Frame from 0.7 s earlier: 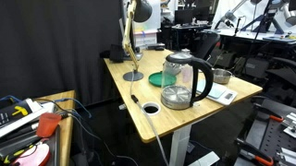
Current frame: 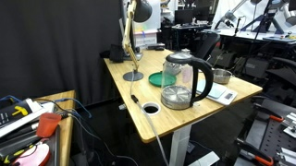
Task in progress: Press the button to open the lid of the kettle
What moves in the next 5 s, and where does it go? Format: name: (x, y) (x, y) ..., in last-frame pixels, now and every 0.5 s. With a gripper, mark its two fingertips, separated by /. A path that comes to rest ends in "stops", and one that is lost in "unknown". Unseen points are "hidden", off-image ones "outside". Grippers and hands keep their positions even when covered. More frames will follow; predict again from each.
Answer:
black robot gripper: outside outside outside (255, 28)/(263, 30) (241, 36)/(250, 40) (220, 32)/(226, 49) (210, 44)/(215, 53) (200, 56)/(204, 58) (200, 58)/(203, 59) (201, 59)/(204, 60) (204, 60)/(207, 62)

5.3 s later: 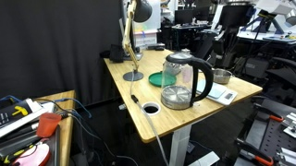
round kettle lid: (179, 58) (179, 58) (179, 58) (179, 58) (180, 57) (180, 57) (181, 55) (185, 47) (188, 41) stops
black robot gripper: (209, 64)/(212, 65) (216, 69)/(220, 70) (208, 62)/(212, 63) (203, 60)/(207, 61) (203, 60)/(206, 61) (202, 60)/(206, 62) (202, 60)/(205, 61) (201, 59)/(204, 60) (202, 56)/(205, 58) (216, 46)/(221, 47) (231, 35)/(238, 36)

